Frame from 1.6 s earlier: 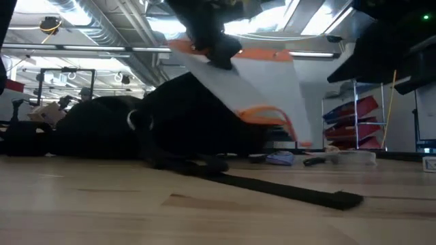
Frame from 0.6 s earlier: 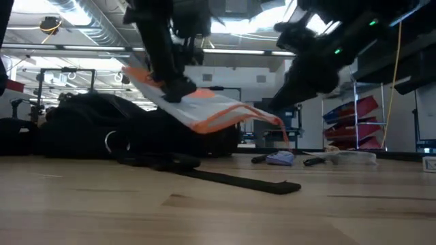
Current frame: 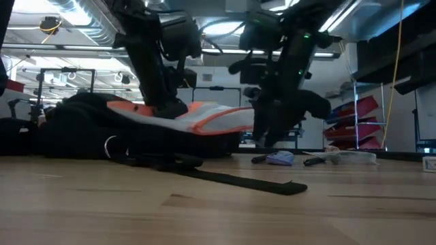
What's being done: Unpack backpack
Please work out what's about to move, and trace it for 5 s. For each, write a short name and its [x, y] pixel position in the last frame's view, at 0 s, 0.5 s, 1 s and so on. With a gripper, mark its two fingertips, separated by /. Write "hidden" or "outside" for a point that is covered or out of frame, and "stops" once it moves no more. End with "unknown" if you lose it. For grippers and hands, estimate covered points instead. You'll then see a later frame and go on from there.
white mesh pouch with orange trim: [194, 118] [192, 119] [191, 120] [181, 119] [177, 119] [166, 122] [164, 123] [166, 124] [168, 124] stops
black backpack: [121, 131] [121, 131] [120, 131] [117, 130] [116, 129] [110, 128] stops
black pen with scale logo: [261, 159] [250, 157] [240, 156] [215, 156] [204, 154] [203, 154] [211, 155] [235, 162] [294, 169] [370, 173] [409, 174]
robot's left gripper: [172, 129]/[173, 129] [169, 134]/[169, 134] [171, 133]/[171, 133] [159, 126]/[159, 126] [157, 128]/[157, 129] [144, 137]/[144, 137] [143, 138]/[143, 138] [145, 139]/[145, 140] [151, 143]/[151, 143] [156, 145]/[156, 145] [158, 145]/[158, 145]
robot's right gripper: [265, 145]/[256, 140] [266, 159]/[254, 153] [260, 156]/[256, 154] [228, 145]/[226, 142] [213, 147]/[211, 140] [194, 138]/[200, 136] [204, 156]/[209, 153] [220, 165]/[224, 162] [253, 163]/[245, 156] [279, 137]/[262, 131] [390, 179]/[364, 175]

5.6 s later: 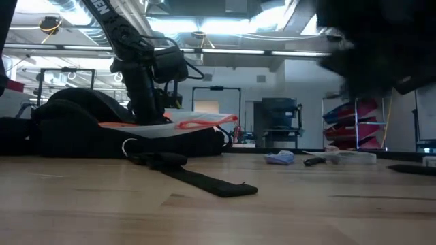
white mesh pouch with orange trim: [170, 123] [170, 123] [170, 123] [170, 123] [171, 123] [172, 123] [174, 123] [174, 123] [174, 123] [188, 125] [193, 125]
black pen with scale logo: [424, 171] [410, 173] [396, 176] [381, 183] [357, 193] [327, 206] [319, 206] stops
small purple packet: [279, 158] [279, 158] [279, 158] [320, 159] [337, 159] [337, 159] [340, 159] [356, 159] [366, 159] [368, 159] [380, 159]
black pen: [315, 161] [315, 161] [315, 161] [359, 163] [377, 163] [377, 163] [378, 163] [386, 164] [408, 163] [413, 163] [413, 163]
clear plastic packet: [349, 157] [349, 157] [349, 157] [383, 159] [396, 159] [396, 159] [396, 159] [400, 159] [419, 160] [422, 161] [422, 161]
robot's left gripper: [158, 145]/[158, 145] [158, 145]/[158, 145] [157, 145]/[157, 145] [157, 145]/[158, 145] [158, 145]/[158, 145] [160, 144]/[160, 144] [162, 144]/[162, 144] [161, 144]/[161, 144] [161, 144]/[161, 144] [174, 140]/[175, 140] [178, 138]/[178, 138]
robot's right gripper: [375, 115]/[355, 117] [242, 98]/[244, 99] [268, 153]/[268, 150] [327, 157]/[326, 155] [382, 138]/[381, 138] [331, 130]/[330, 130] [336, 155]/[334, 154] [362, 162]/[360, 160] [408, 157]/[408, 155] [343, 141]/[344, 140] [373, 154]/[376, 152]

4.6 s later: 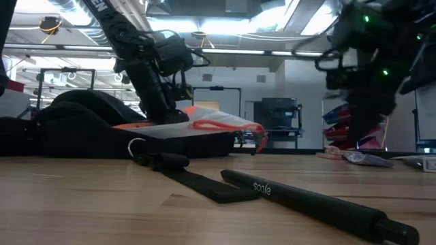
white mesh pouch with orange trim: [191, 125] [193, 125] [197, 126] [210, 131] [230, 141] [236, 145] stops
small purple packet: [368, 159] [381, 159] stops
robot's left gripper: [175, 139]/[176, 140] [178, 138]/[178, 138] [180, 140]/[180, 141] [180, 138]/[184, 143] [198, 69]/[204, 79] [189, 53]/[171, 51] [238, 90]/[197, 100] [262, 107]/[237, 118] [272, 140]/[241, 148] [271, 140]/[243, 147] [271, 160]/[244, 165]
robot's right gripper: [346, 145]/[348, 145] [375, 151]/[378, 149] [314, 118]/[314, 121] [293, 96]/[290, 101] [296, 112]/[291, 115] [288, 106]/[284, 106] [420, 128]/[408, 131] outside outside outside outside

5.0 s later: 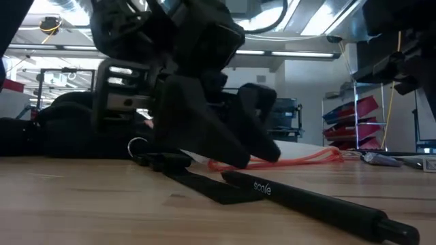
black pen with scale logo: [319, 206] [326, 205] [335, 179] [344, 148] [338, 78] [311, 28] hidden hidden hidden hidden hidden
robot's left gripper: [273, 158]/[247, 163] [266, 179]/[242, 182] [261, 182]/[254, 183] [281, 148]/[278, 148] [293, 92]/[293, 92] [283, 52]/[284, 51] [284, 8]/[285, 5] [284, 10]/[284, 7] [284, 14]/[284, 12] [284, 14]/[284, 12] [281, 22]/[282, 20]
robot's right gripper: outside outside outside [421, 122]/[407, 122] [375, 54]/[371, 56] [383, 93]/[379, 94] [315, 35]/[315, 44] outside/[292, 11] outside outside outside

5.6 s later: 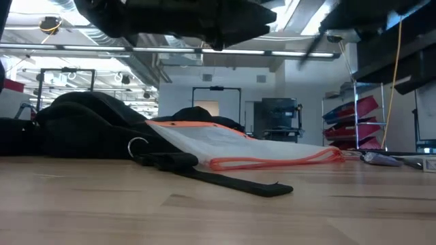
black pen with scale logo: [319, 37] [337, 78] [354, 119] [338, 121] [330, 122] [334, 121] [331, 122] [334, 107] [347, 89] [356, 103] [356, 127]
robot's left gripper: [269, 29]/[275, 19] [262, 62]/[265, 52] [263, 99]/[266, 95] [261, 108]/[265, 105] stops
robot's right gripper: [320, 28]/[319, 29] [339, 95]/[339, 96] [346, 123]/[346, 123] [317, 126]/[317, 126] [328, 126]/[328, 127] [329, 127]/[328, 128] [327, 133]/[327, 133] [321, 114]/[322, 114] [342, 85]/[343, 85] [356, 108]/[357, 107] [357, 138]/[357, 137]

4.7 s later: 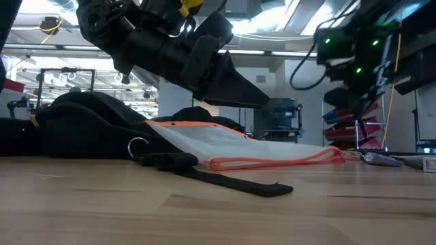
white mesh pouch with orange trim: [237, 145] [237, 145] [237, 145] [237, 145] [242, 148] [265, 159] [286, 168] [290, 169] [295, 177] [299, 191] [292, 199]
black pen with scale logo: [358, 117] [354, 133] [351, 150] [354, 152] stops
robot's left gripper: [262, 105]/[267, 102] [262, 105]/[266, 103] [258, 113]/[262, 112] [229, 138]/[237, 144] [229, 147]/[236, 148] [235, 169]/[239, 164] [242, 116]/[211, 69] [240, 134]/[248, 139] [216, 164]/[225, 167] [218, 173]/[210, 166] [210, 153]/[180, 136]
robot's right gripper: [356, 117]/[357, 117] [358, 144]/[359, 143] [351, 150]/[358, 140] [292, 134]/[300, 129] [280, 134]/[287, 136] [272, 108]/[268, 120] [268, 96]/[260, 107] [277, 121]/[275, 122] [295, 127]/[295, 132] [308, 126]/[305, 132] [312, 123]/[308, 131]

